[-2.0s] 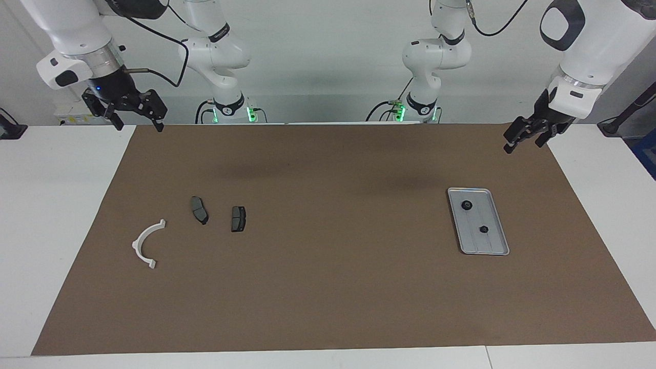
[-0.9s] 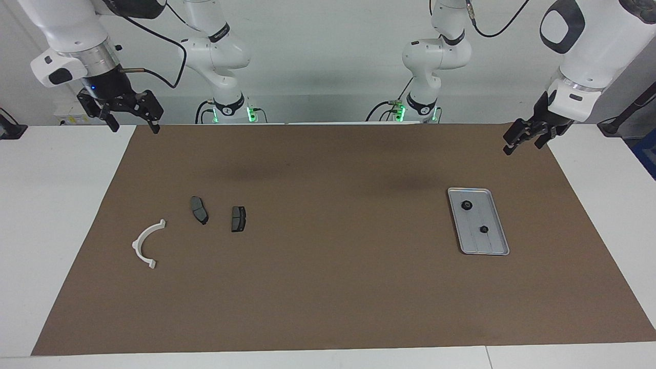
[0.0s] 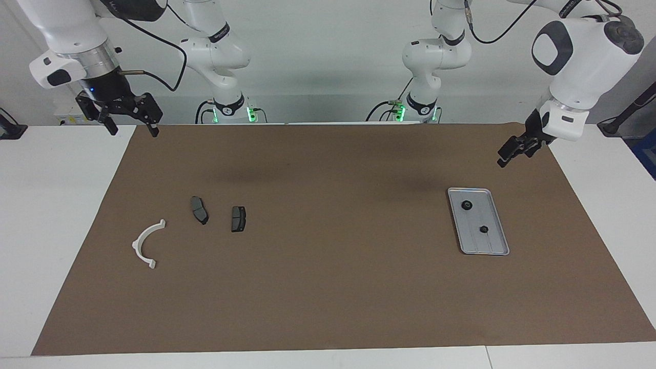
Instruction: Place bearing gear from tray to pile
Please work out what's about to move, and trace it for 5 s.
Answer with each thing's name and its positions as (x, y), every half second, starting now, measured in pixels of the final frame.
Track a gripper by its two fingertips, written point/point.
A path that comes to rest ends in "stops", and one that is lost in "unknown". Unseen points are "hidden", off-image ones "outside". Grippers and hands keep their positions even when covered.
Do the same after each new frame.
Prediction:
larger black bearing gear: (466, 205) (466, 205) (466, 205) (466, 205) (466, 205) (466, 205) (466, 205) (466, 205) (466, 205) (466, 205) (452, 206)
robot's left gripper: (503, 165)/(528, 155) (483, 185)/(505, 174) (472, 197)/(493, 186) (469, 203)/(487, 195) (463, 209)/(482, 201) (463, 209)/(481, 202) (464, 210)/(480, 203) (464, 210)/(478, 204) (465, 209)/(474, 206) (464, 210)/(472, 207) (457, 212)/(465, 207)
robot's right gripper: (116, 132)/(154, 134) (114, 133)/(153, 134) (110, 130)/(148, 132) (108, 128)/(146, 130) (109, 128)/(146, 130) (112, 128)/(150, 130) (110, 130)/(148, 131) (104, 129)/(142, 131) stops

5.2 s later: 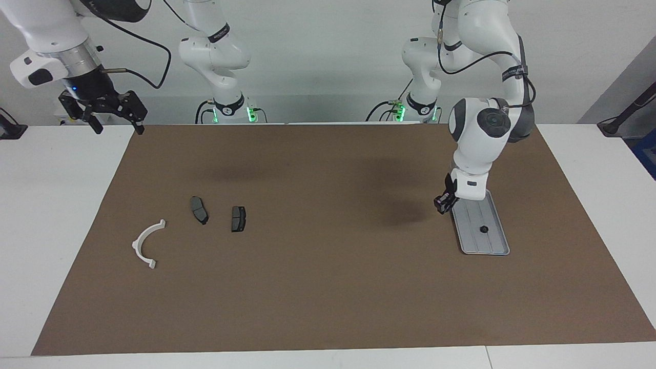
larger black bearing gear: (442, 207) (392, 204) (364, 215) (349, 218) stops
robot's left gripper: (441, 212)/(449, 207) (392, 209)/(399, 203) (365, 223)/(371, 216) (351, 222)/(358, 216) (348, 225)/(354, 218) (348, 226)/(355, 219) (347, 231)/(363, 213) (383, 230)/(397, 209) (439, 231)/(451, 209) (468, 236)/(478, 214) (488, 231)/(506, 215)
robot's right gripper: (101, 131)/(139, 132) (100, 136)/(139, 136) (102, 147)/(141, 147) (105, 160)/(144, 160) (109, 178)/(150, 177) (113, 182)/(153, 181) (121, 194)/(161, 192) (131, 200)/(171, 197) (209, 214)/(246, 212) (279, 223)/(312, 216) (325, 219)/(354, 212)

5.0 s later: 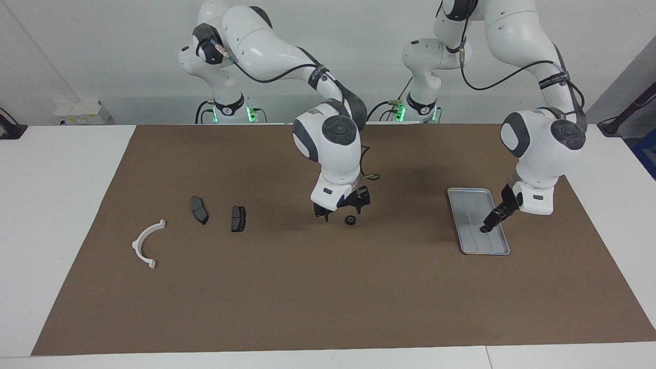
robot's left gripper: (490, 229)/(508, 214) (494, 222)/(515, 215) (487, 231)/(504, 226) (481, 234)/(498, 228) (477, 233)/(492, 229) stops
robot's right gripper: (327, 219)/(356, 212) (342, 221)/(369, 215) (335, 226)/(362, 221) (332, 223)/(359, 218) (334, 221)/(360, 216) (335, 220)/(361, 215) (335, 222)/(361, 217) (339, 220)/(361, 216) stops

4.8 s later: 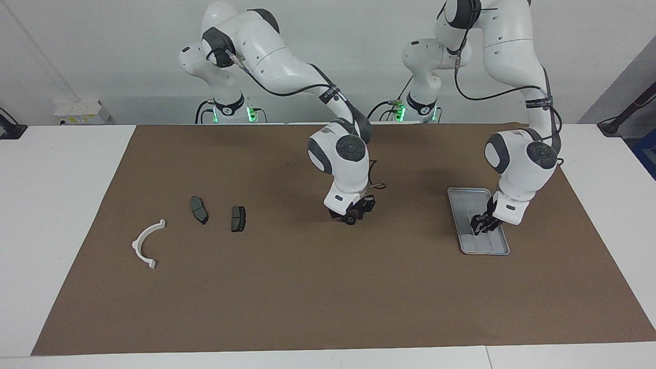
larger black bearing gear: (351, 219) (351, 219) (348, 220) (310, 230) (231, 239) (182, 246) (182, 248) (185, 246) stops
smaller black bearing gear: (484, 229) (484, 229) (484, 229) (482, 228) (452, 222) (386, 217) (350, 226) stops
robot's left gripper: (478, 234)/(492, 229) (479, 234)/(491, 230) (480, 233)/(490, 230) (482, 233)/(487, 231) (459, 228)/(464, 224) (388, 221)/(393, 216) (353, 230)/(358, 226) (353, 232)/(358, 228) (353, 234)/(358, 230) (351, 238)/(363, 227) (389, 233)/(407, 212)
robot's right gripper: (343, 221)/(360, 218) (345, 222)/(355, 221) (343, 223)/(353, 221) (305, 232)/(316, 231) (205, 243)/(218, 242) (172, 246)/(185, 245) (177, 250)/(188, 248) (180, 247)/(191, 245) (182, 247)/(193, 245) (182, 247)/(193, 245) (175, 247)/(199, 243)

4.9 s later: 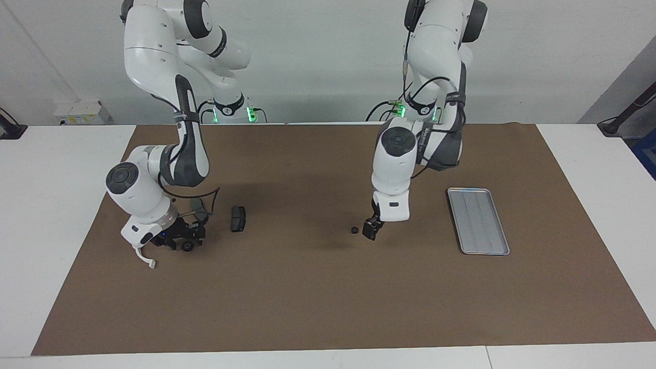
robot's left gripper: (375, 238)/(393, 218) (449, 191)/(468, 172) (502, 150)/(526, 135) (508, 132)/(537, 123) (504, 146)/(532, 138) (501, 148)/(529, 141) stops
robot's right gripper: (175, 247)/(199, 243) (173, 248)/(200, 243) (201, 251)/(231, 244) (283, 245)/(309, 236) (336, 233)/(359, 223) (346, 233)/(365, 225) stops

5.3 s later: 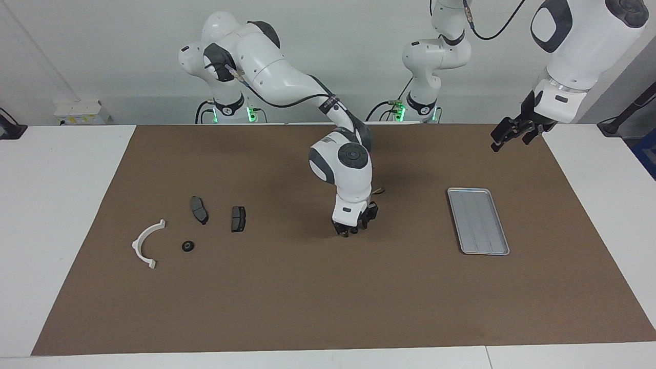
smaller black bearing gear: (354, 230) (352, 230) (344, 233) (299, 246) (244, 254) (229, 247) (221, 243) stops
robot's right gripper: (347, 235)/(363, 228) (351, 232)/(358, 230) (343, 238)/(350, 235) (296, 250)/(304, 248) (238, 258)/(247, 256) (233, 247)/(241, 245) (215, 245)/(223, 243) (219, 245)/(226, 243) (214, 245)/(230, 241) (205, 242)/(233, 234) (187, 228)/(219, 221)

